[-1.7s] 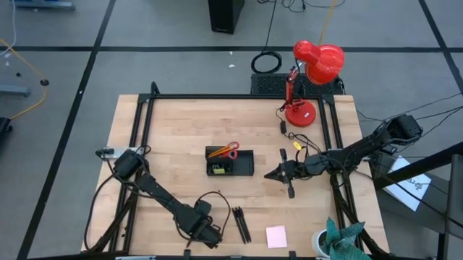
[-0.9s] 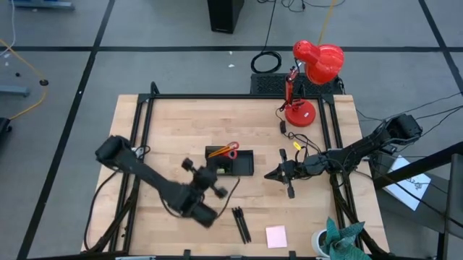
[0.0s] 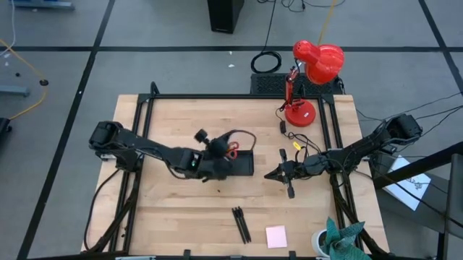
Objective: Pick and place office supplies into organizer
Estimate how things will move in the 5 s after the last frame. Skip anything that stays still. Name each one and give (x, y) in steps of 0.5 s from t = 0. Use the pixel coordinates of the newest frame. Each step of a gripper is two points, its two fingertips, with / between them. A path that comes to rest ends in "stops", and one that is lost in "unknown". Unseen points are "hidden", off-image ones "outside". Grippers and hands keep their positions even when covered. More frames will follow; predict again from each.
black pen 1: (221, 142) (223, 146) (223, 149) (221, 151) (219, 152) stops
robot's left gripper: (228, 135)/(229, 135) (233, 138)/(233, 138) (228, 145)/(228, 145) (224, 149)/(224, 150) (223, 149)/(223, 149) (222, 148)/(223, 152) (224, 149)/(224, 151) (231, 186)/(232, 190) (260, 224)/(261, 228) (257, 225)/(258, 228) (246, 223)/(247, 226)

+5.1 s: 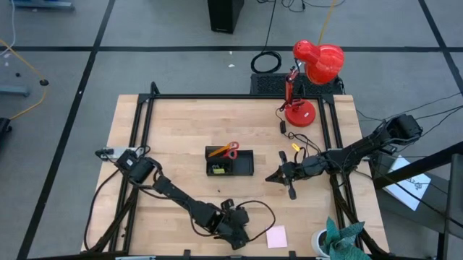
black pen 2: hidden hidden hidden hidden hidden (222, 232) (218, 233) hidden hidden hidden (211, 231)
robot's left gripper: (243, 223)/(244, 226) (240, 224)/(240, 227) (254, 227)/(254, 230) (251, 240)/(252, 243) (235, 249)/(236, 252) (228, 252)/(229, 255) (237, 250)/(238, 253) (245, 241)/(245, 244) (234, 232)/(235, 235) (228, 241)/(229, 244) (216, 241)/(217, 244)

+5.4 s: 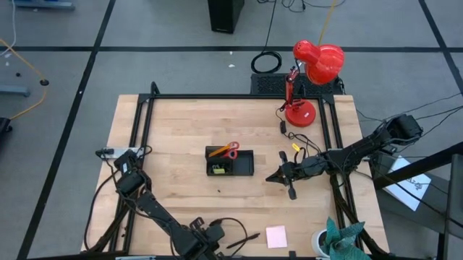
black pen 2: (205, 230) (206, 225) (203, 201) (202, 197) (202, 192) (194, 199) (194, 199) (194, 199) (200, 195) hidden hidden
black pen 3: (208, 230) (209, 226) (206, 201) (206, 197) (205, 193) (202, 192) (202, 192) (202, 192) hidden (187, 179) hidden
robot's left gripper: (209, 238)/(211, 240) (208, 228)/(210, 231) (204, 210)/(206, 212) (204, 211)/(206, 213) (211, 196)/(213, 198) (210, 178)/(214, 186) (206, 178)/(211, 188) (209, 183)/(212, 192) (212, 195)/(212, 196) (227, 193)/(227, 193) (234, 167)/(234, 168)

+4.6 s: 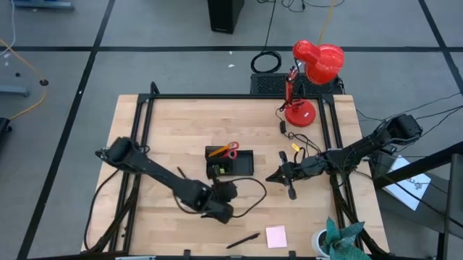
robot's left gripper: (232, 188)/(233, 190) (234, 160)/(234, 162) (233, 149)/(233, 150) (226, 144)/(226, 146) (221, 148)/(222, 149) (222, 148)/(222, 150) (224, 144)/(225, 153) (196, 177)/(196, 184) (190, 173)/(190, 179) (189, 179)/(187, 184) (191, 175)/(186, 184)

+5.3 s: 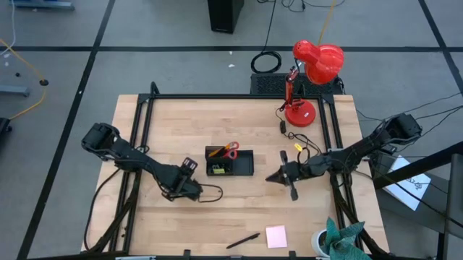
black pen 3: hidden hidden hidden hidden hidden (216, 188) (221, 167) (220, 149) stops
robot's left gripper: (189, 173)/(182, 182) (193, 180)/(185, 188) (197, 179)/(189, 187) (196, 183)/(189, 189) (196, 187)/(195, 188) (212, 202)/(211, 203) (232, 166)/(231, 169) (225, 149)/(225, 151) stops

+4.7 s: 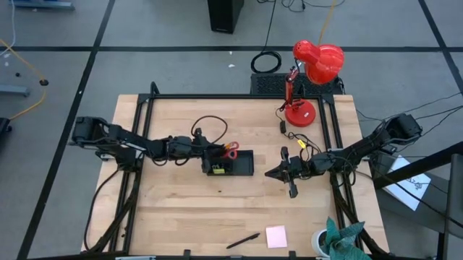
black pen 4: (243, 241) (243, 241) (243, 241) (243, 241) (243, 241) (243, 241) (243, 241) (243, 241) (240, 239) (234, 235) (229, 233)
robot's left gripper: (222, 147)/(222, 148) (223, 148)/(223, 150) (222, 145)/(224, 153) (229, 167)/(229, 175) (233, 221)/(232, 221) (230, 209)/(230, 210) (222, 201)/(222, 202) stops
robot's right gripper: (265, 174)/(265, 174) (265, 174)/(265, 174) (265, 174)/(265, 174) (265, 174)/(265, 174) (265, 173)/(265, 173) (269, 194)/(269, 194) (261, 233)/(261, 233) (258, 245)/(258, 245) (252, 238)/(252, 238) (238, 223)/(238, 223) (243, 236)/(243, 236)

